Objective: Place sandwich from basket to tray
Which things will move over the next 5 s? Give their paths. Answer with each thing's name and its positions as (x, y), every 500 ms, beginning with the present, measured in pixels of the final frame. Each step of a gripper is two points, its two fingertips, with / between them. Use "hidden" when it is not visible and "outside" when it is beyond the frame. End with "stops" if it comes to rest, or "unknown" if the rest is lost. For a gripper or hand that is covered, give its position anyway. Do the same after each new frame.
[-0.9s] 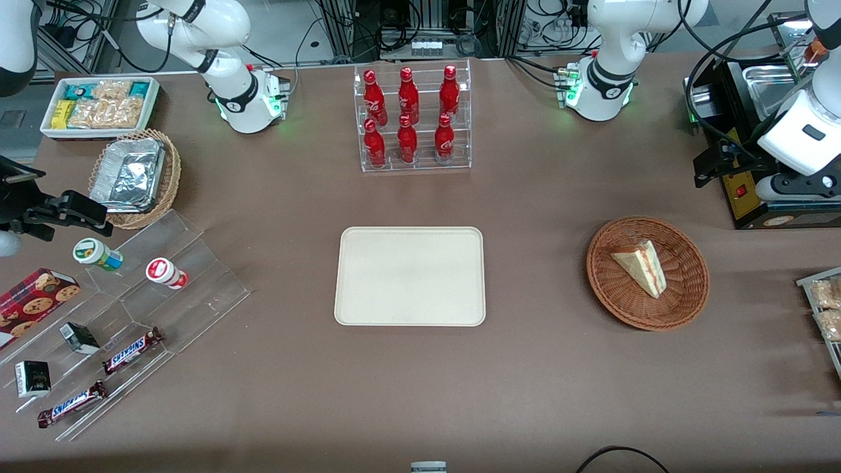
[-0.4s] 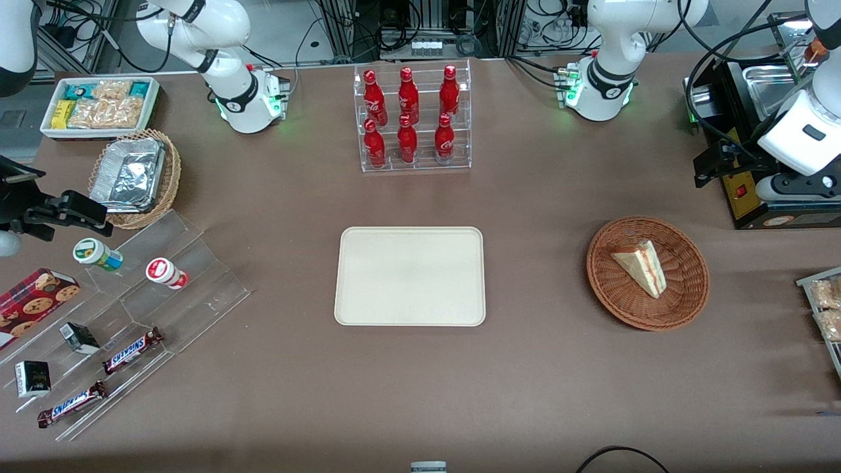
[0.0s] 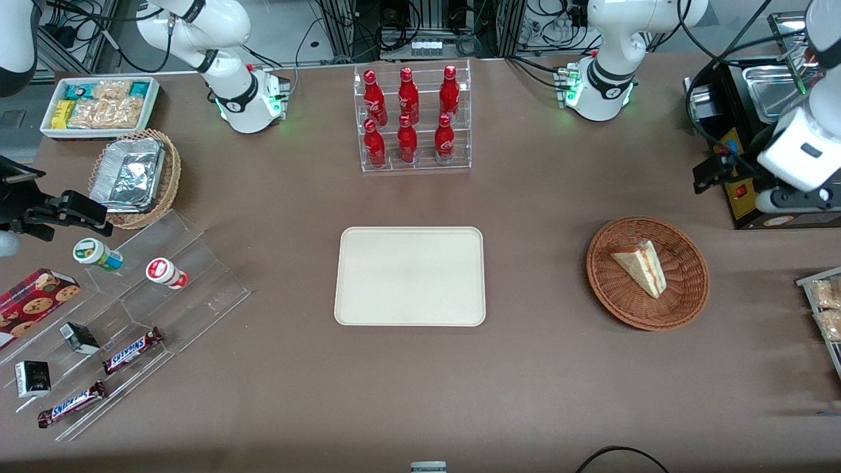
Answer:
triangular sandwich: (641, 267) (641, 267) (641, 267) (641, 267) (641, 267) (640, 264) (631, 262) (568, 275) (487, 278) (464, 277) (453, 277)
gripper: (698, 189)/(752, 186) (686, 221)/(732, 211) (658, 242)/(696, 228) (635, 261)/(664, 243) (625, 267)/(652, 250) (629, 261)/(644, 252) (628, 251)/(637, 247) (556, 257)/(566, 255) (479, 261)/(489, 262) (454, 258)/(464, 259) (451, 263)/(461, 264)

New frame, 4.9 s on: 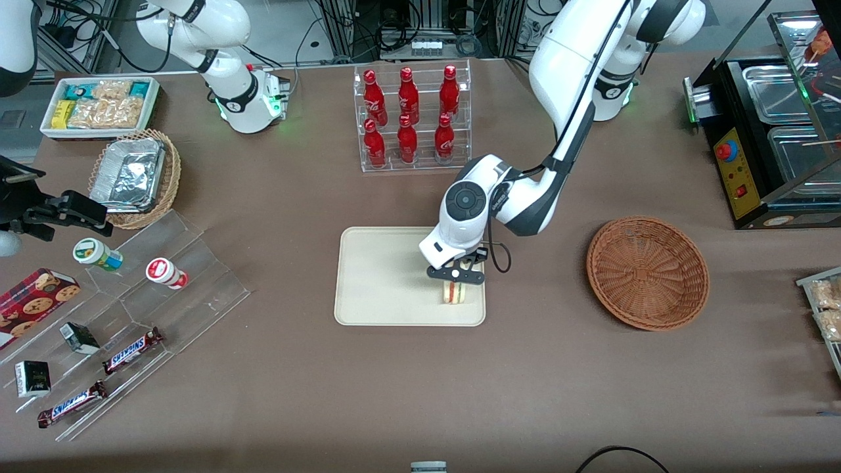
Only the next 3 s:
gripper: (451, 261)/(462, 263) (450, 263)/(462, 264) (439, 264)/(472, 266) (461, 270)/(501, 269) (547, 259)/(592, 256) (659, 231)/(709, 229) (703, 185)/(757, 182)

